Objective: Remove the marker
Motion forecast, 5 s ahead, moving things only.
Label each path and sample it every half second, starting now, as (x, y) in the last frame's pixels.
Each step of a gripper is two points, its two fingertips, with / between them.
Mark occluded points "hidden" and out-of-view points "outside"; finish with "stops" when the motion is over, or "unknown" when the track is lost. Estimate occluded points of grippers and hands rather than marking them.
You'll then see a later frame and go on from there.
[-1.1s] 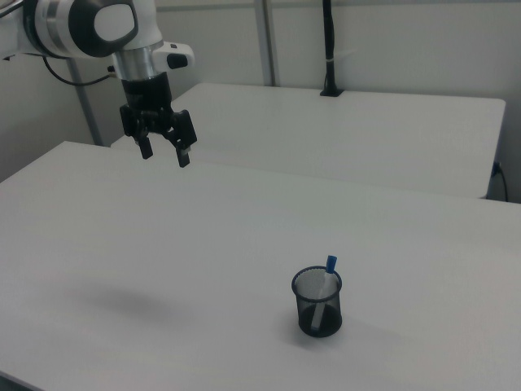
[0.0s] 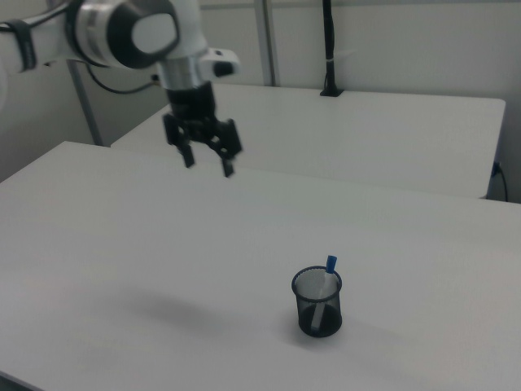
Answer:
blue and white marker: (324, 293) (324, 293) (324, 293) (324, 293) (323, 293) (321, 271) (307, 257) (271, 271) (236, 285) (228, 292) (230, 297)
gripper: (229, 175)/(194, 167) (318, 226)/(279, 216) (350, 264)/(323, 257) (345, 268)/(324, 263) (337, 269)/(326, 266) (338, 256)/(330, 254) (315, 211)/(307, 209) (256, 217)/(248, 215) (240, 255)/(232, 253) (250, 253)/(225, 246) (207, 184)/(171, 179)

